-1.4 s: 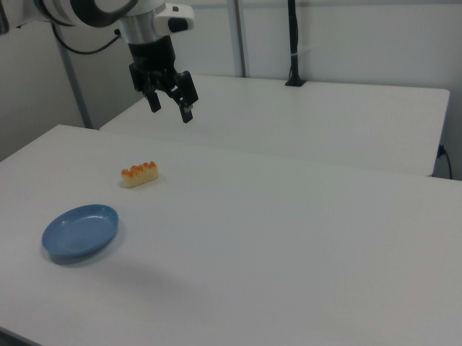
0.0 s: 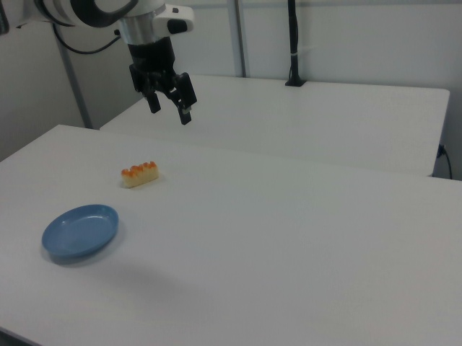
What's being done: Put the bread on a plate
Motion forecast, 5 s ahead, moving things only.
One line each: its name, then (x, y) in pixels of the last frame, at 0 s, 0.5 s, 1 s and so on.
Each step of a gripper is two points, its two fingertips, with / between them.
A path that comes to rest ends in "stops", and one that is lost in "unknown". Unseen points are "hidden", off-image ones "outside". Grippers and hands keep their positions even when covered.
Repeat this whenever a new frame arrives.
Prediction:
gripper: (187, 122)/(159, 112) (183, 128)/(155, 117) (182, 129)/(155, 118) (176, 135)/(156, 120) (165, 145)/(150, 130) (146, 158)/(138, 143) (133, 163)/(127, 147) (140, 166)/(133, 149) (138, 175)/(130, 160) (136, 183)/(128, 169) (135, 182)/(131, 175)

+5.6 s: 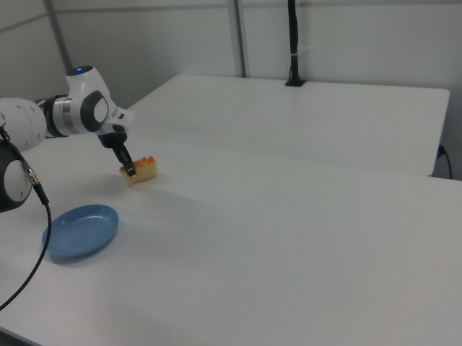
yellow bread with orange top: (139, 170) (117, 159) (97, 149) (90, 172) (84, 195) (82, 214) (86, 229) (87, 235) stops
gripper: (133, 174)/(131, 172) (122, 155)/(119, 152) (92, 155)/(89, 153) (73, 193)/(69, 192) (75, 208)/(69, 207) (78, 211)/(65, 208) (78, 205)/(60, 201) (119, 130)/(96, 126) (173, 117)/(143, 111) (179, 123)/(147, 117) (174, 131)/(143, 125)

